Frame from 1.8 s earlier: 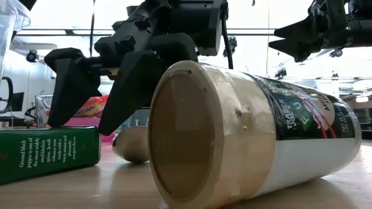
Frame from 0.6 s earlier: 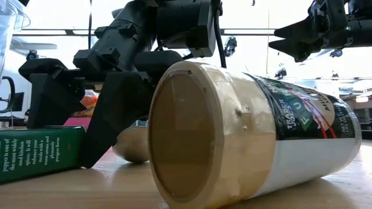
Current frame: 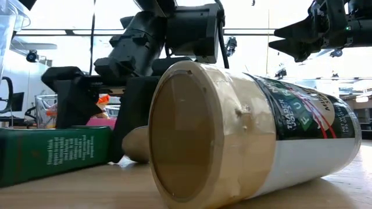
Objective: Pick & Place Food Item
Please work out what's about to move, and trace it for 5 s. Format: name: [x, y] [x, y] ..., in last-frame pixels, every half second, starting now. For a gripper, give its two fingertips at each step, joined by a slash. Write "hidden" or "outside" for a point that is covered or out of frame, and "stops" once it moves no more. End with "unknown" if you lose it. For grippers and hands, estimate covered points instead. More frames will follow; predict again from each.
green ground pepper tin: [44, 156] [93, 146] [92, 146] [91, 146] [91, 146] [91, 146] [91, 146] [91, 147] [91, 134] [137, 49] hidden
large metal spoon: [145, 144] hidden hidden [170, 143] stops
robot's left gripper: [66, 151]/[113, 157] [102, 148]/[141, 151] [100, 147]/[142, 150] [91, 135]/[144, 134] [81, 129]/[134, 132] [80, 140]/[133, 144] [80, 152]/[130, 154] [87, 152]/[126, 154] [87, 141]/[127, 141] [126, 70]/[160, 59] outside

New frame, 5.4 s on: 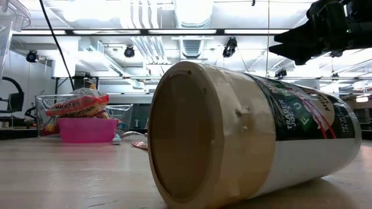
clear plastic bin: [6, 41] [6, 41] [6, 41] [8, 44] [11, 48] [11, 46] [7, 42] [7, 45] stops
robot's left gripper: outside outside outside outside outside outside outside outside outside [72, 24]/outside [138, 18]/outside

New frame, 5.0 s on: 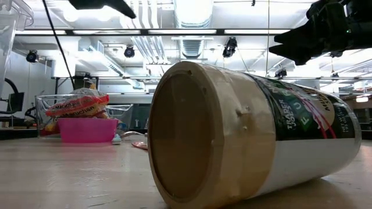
furikake jar with tan lid: [251, 134] [251, 134] [251, 134] [251, 134] [256, 133] [268, 133] [270, 135] [265, 135] [263, 120] [247, 75] [203, 31]
robot's left gripper: [135, 18]/outside [180, 20]/outside [213, 26]/outside [211, 42]/outside [232, 82]/outside [220, 141]/[326, 79] [208, 151]/[295, 108] [211, 149]/[283, 116] [210, 146]/[280, 111] [206, 90]/[265, 50] [172, 45]/[214, 13]

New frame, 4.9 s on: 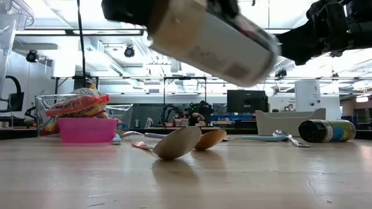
furikake jar with tan lid: [212, 36] [142, 1] [76, 2] hidden hidden hidden hidden hidden hidden hidden hidden
robot's left gripper: [178, 51]/[222, 18] [127, 5]/outside outside outside outside outside outside outside outside outside outside

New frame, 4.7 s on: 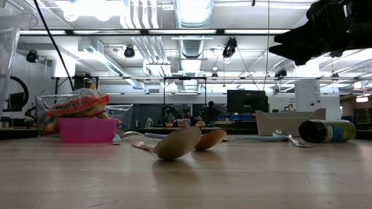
robot's left gripper: outside outside outside outside [173, 6]/outside [157, 16]/outside [125, 22]/[123, 0] [107, 25]/[101, 1] [107, 29]/[102, 4] [107, 42]/[103, 19] [89, 84]/[87, 70]

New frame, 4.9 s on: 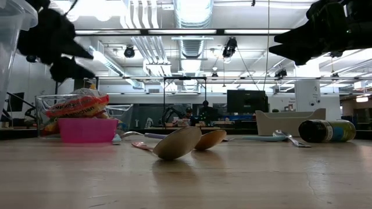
robot's left gripper: [95, 75]/[93, 59] [81, 94]/[79, 82] stops
robot's right gripper: [273, 40]/[268, 50] [272, 37]/[268, 49] [274, 18]/[268, 34] outside/[291, 19] outside outside outside outside outside outside outside

